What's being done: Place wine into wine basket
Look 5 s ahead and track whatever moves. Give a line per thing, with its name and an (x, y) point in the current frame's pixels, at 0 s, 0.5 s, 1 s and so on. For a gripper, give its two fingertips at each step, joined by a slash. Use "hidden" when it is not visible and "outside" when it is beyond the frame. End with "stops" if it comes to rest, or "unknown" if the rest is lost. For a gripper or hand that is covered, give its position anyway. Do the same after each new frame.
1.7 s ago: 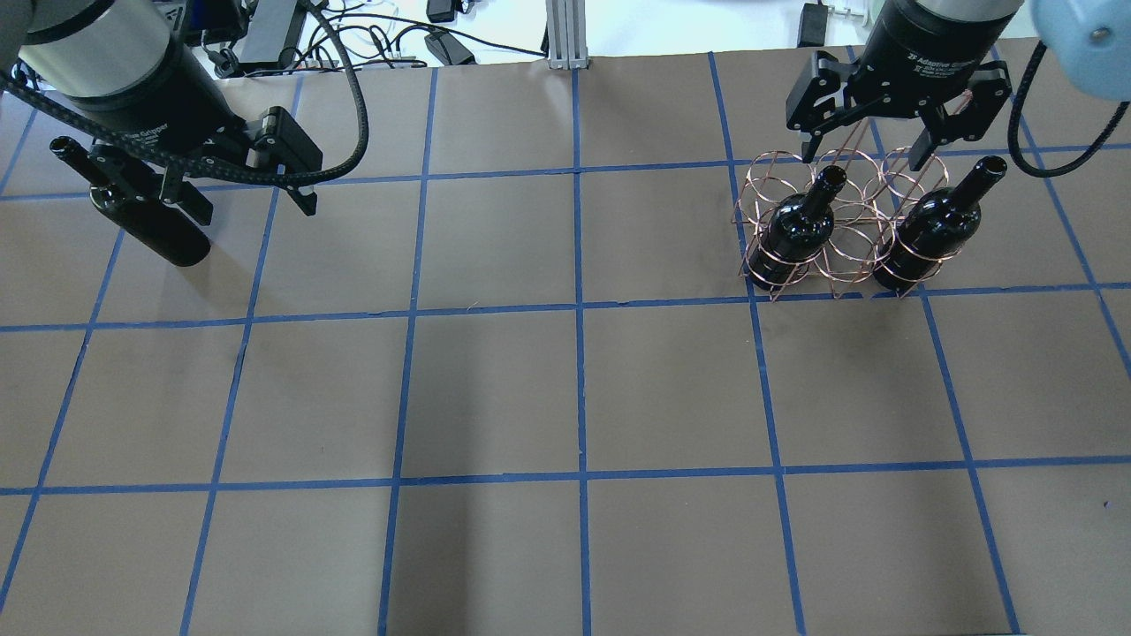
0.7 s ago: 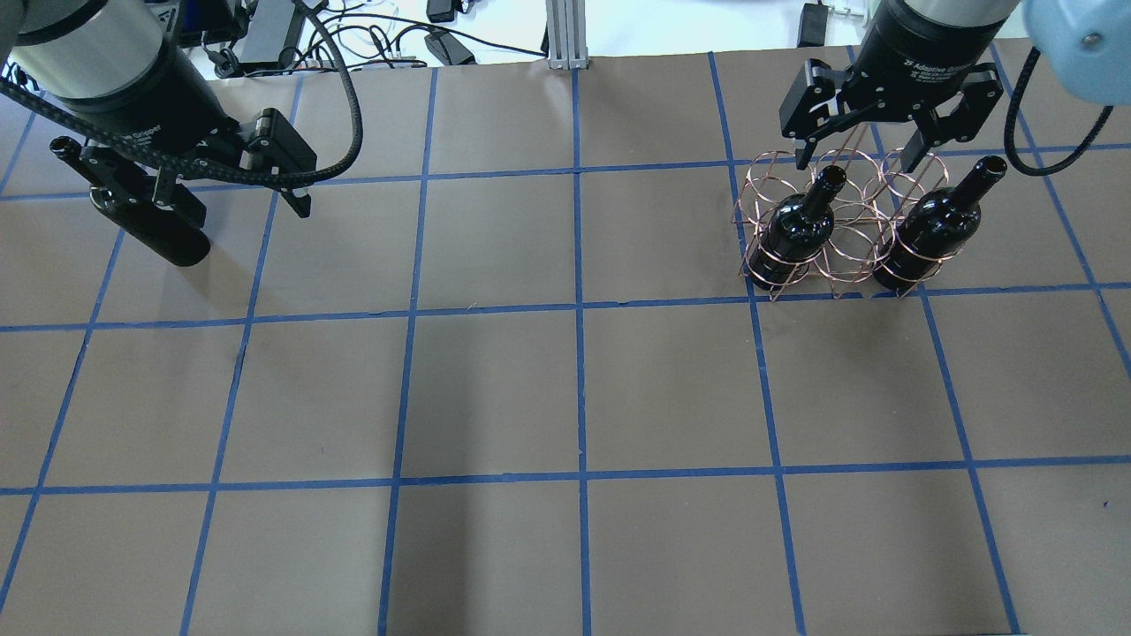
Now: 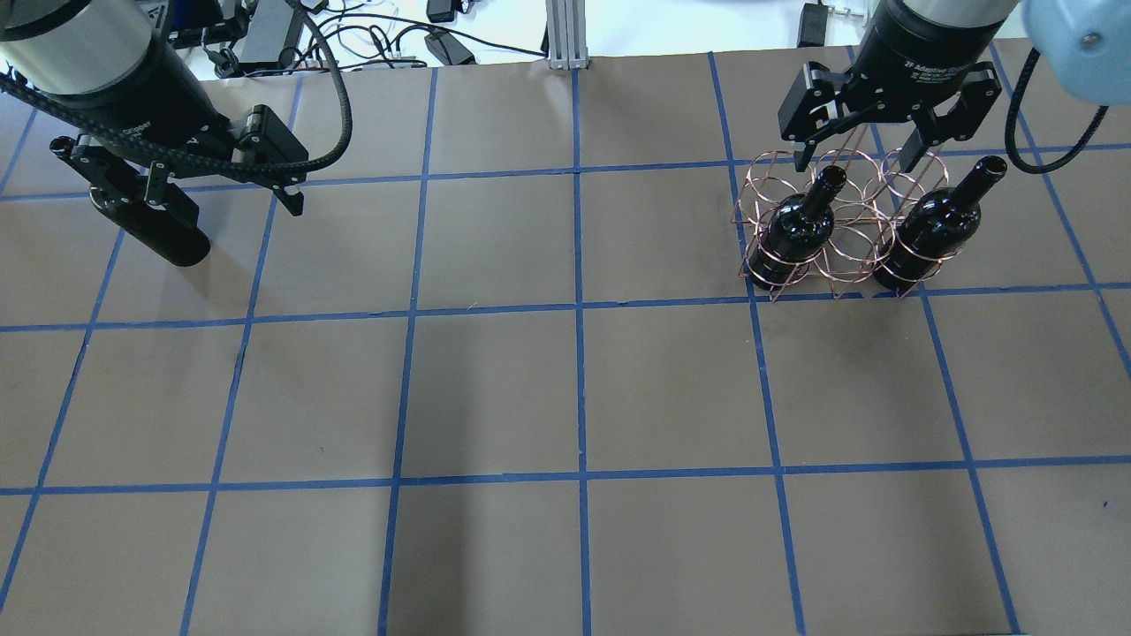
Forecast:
robot's left gripper: (200, 219)/(296, 208) (178, 212)/(276, 199) (116, 188)/(214, 170) (19, 152)/(108, 147) outside/(53, 124) (1, 136)/(71, 137) (40, 153)/(101, 152) (53, 159)/(107, 158) (67, 169)/(110, 168) (73, 170)/(107, 169) (81, 169)/(102, 169)
robot's right gripper: (803, 163)/(900, 164) (803, 163)/(899, 165) (801, 166)/(898, 167) (798, 167)/(895, 168) (798, 166)/(895, 166) (798, 156)/(895, 155) (794, 142)/(890, 141) (801, 141)/(900, 139) stops

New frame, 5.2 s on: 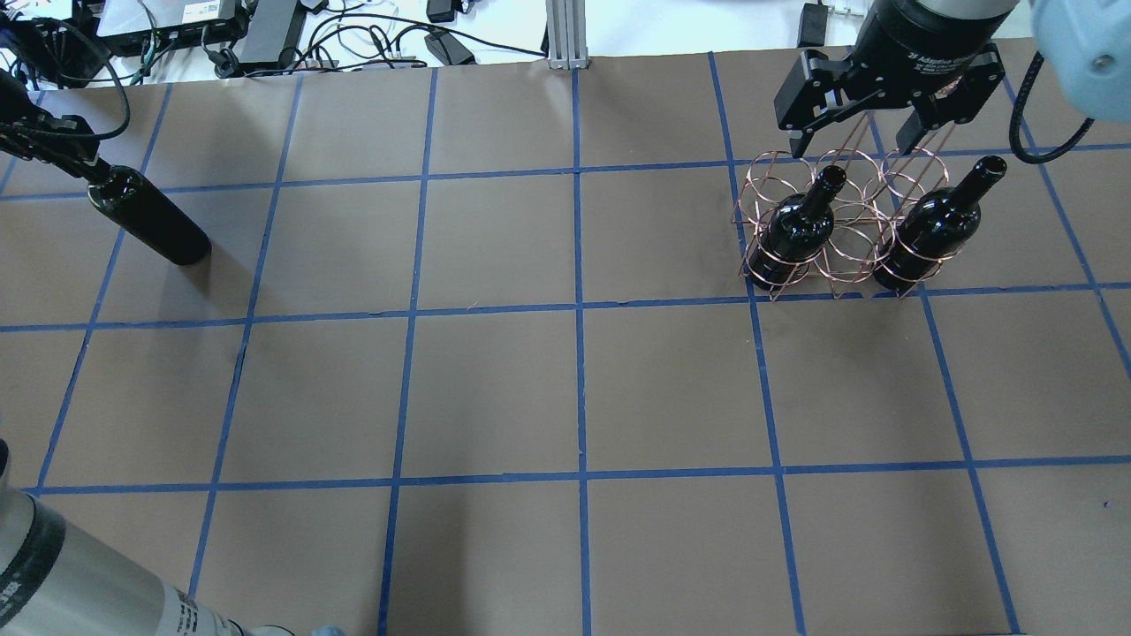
dark wine bottle: (141, 208) (149, 195) (218, 165) (297, 176) (372, 191) (406, 243) (440, 296) (461, 325) (466, 332) (472, 344) (472, 343)
robot's left gripper: (80, 168)/(101, 168) (85, 147)/(108, 148) (175, 121)/(200, 120) (288, 134)/(315, 131) (364, 187)/(391, 182) (410, 248)/(437, 244) (421, 275)/(448, 272) (427, 284)/(454, 281) (431, 288)/(459, 285) (410, 285)/(475, 279) (385, 230)/(467, 220)

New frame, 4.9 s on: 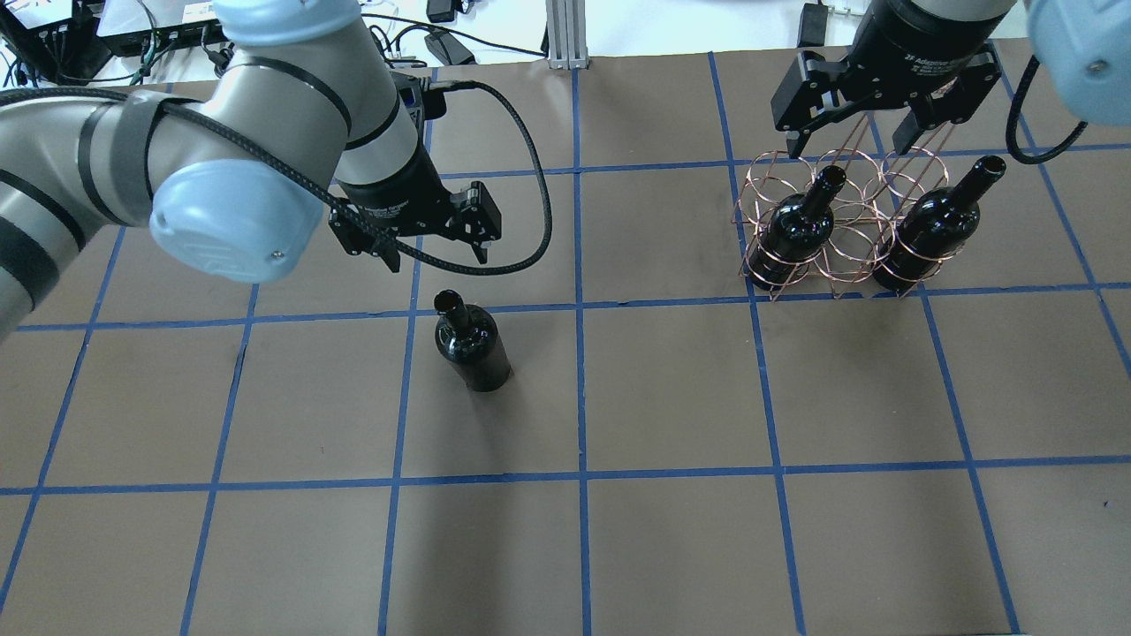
robot's left gripper: (394, 248)/(475, 239) (288, 147)/(375, 135) (202, 131)/(292, 124) (158, 147)/(253, 145) (145, 150)/(242, 149) stops
robot's right gripper: (796, 148)/(894, 144) (797, 146)/(894, 140) (774, 144)/(869, 145) (635, 133)/(726, 149) (515, 164)/(596, 192) (436, 211)/(509, 244) (422, 250)/(493, 280) (428, 280)/(493, 304) (429, 284)/(487, 306) (441, 296)/(474, 309) (446, 295)/(471, 304)

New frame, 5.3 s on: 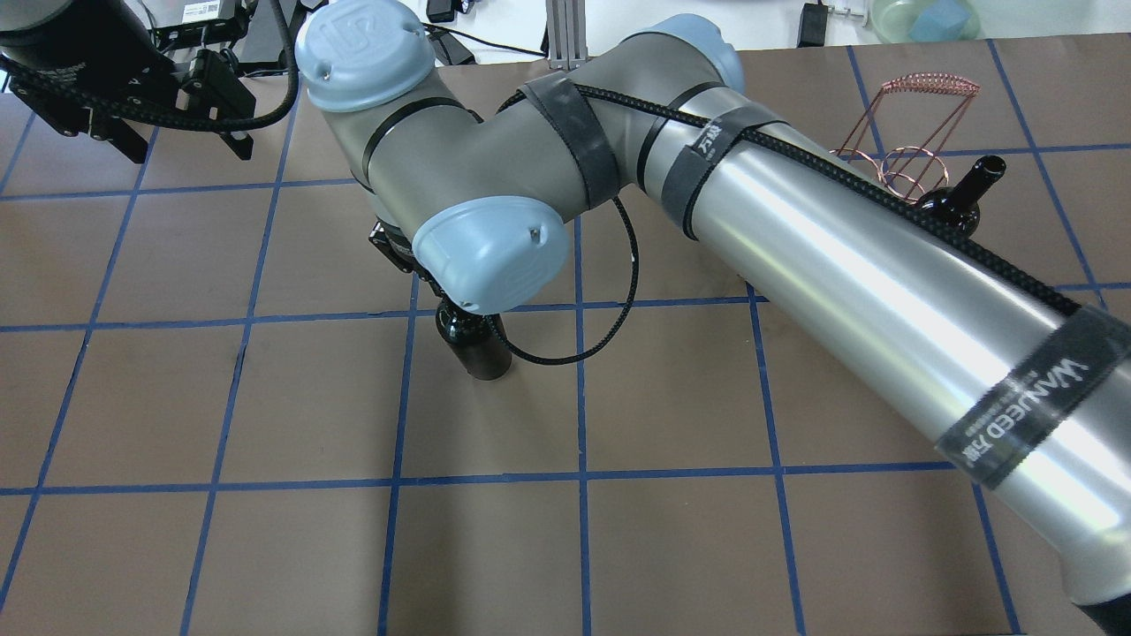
dark wine bottle: (470, 325) (599, 315) (745, 321) (933, 300) (944, 235) (925, 186) (910, 187) (896, 191) (881, 201) (866, 221) (864, 224)
robot's left gripper: (147, 155)/(245, 152) (146, 155)/(244, 151) (146, 155)/(244, 152) (153, 170)/(251, 166) (186, 188)/(282, 177) (205, 212)/(301, 202) stops
robot's right gripper: (465, 276)/(491, 285) (578, 267)/(609, 272) (775, 264)/(809, 261) (957, 243)/(991, 235) (971, 166)/(1007, 161) (945, 121)/(978, 115) (927, 117)/(958, 111) (920, 130)/(949, 124) (905, 148)/(933, 142) (888, 169)/(916, 164) (881, 136)/(942, 121)

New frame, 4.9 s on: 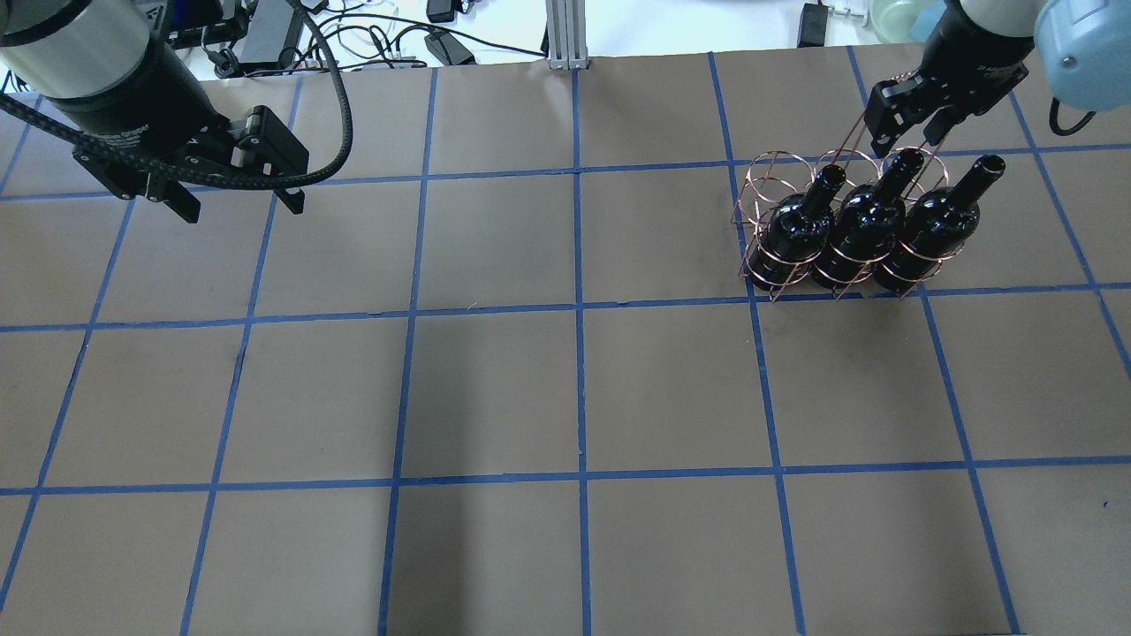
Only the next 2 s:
robot's right gripper: (883, 146)/(930, 135) (915, 110)/(1016, 86) (924, 136)/(1038, 114) (801, 153)/(912, 149) (782, 172)/(892, 176)

